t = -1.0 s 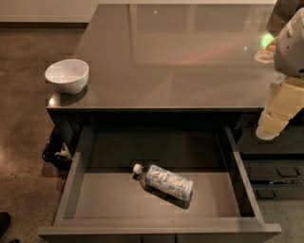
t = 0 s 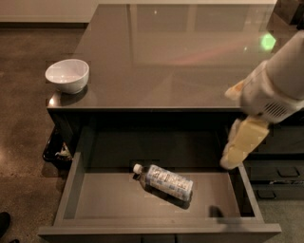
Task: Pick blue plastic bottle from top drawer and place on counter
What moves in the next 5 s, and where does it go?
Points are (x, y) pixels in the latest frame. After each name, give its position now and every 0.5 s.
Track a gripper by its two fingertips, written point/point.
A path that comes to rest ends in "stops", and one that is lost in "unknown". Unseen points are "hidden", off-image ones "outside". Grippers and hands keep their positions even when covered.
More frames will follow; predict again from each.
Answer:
blue-labeled plastic bottle: (165, 181) (165, 181) (165, 181) (165, 181) (165, 181) (165, 181) (165, 181) (164, 181) (159, 181) (160, 179) (160, 166)
robot gripper with yellow fingers: (227, 166)/(227, 94) (189, 187)/(192, 122) (181, 192)/(186, 128) (175, 190)/(182, 131) (170, 189)/(179, 133) (165, 190)/(175, 137) (162, 195)/(173, 144) (159, 200)/(170, 150) (153, 206)/(164, 155) (152, 199)/(159, 162) (151, 181)/(157, 152)

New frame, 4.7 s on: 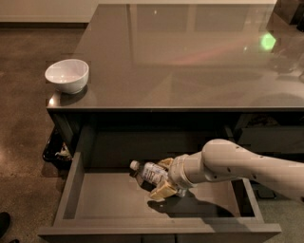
blue-labeled plastic bottle: (160, 178) (160, 160) (160, 142) (156, 132) (152, 130) (161, 128) (168, 106) (175, 86) (184, 79) (183, 83) (182, 84)
robot gripper with yellow fingers: (152, 196)/(157, 164) (151, 173)/(157, 146) (151, 150)/(156, 128) (149, 143)/(151, 119) (146, 142)/(146, 117) (153, 142)/(153, 113) (160, 121)/(159, 92) (168, 100)/(166, 72) (178, 93)/(176, 67) (176, 95)/(176, 70) (175, 95)/(175, 71)

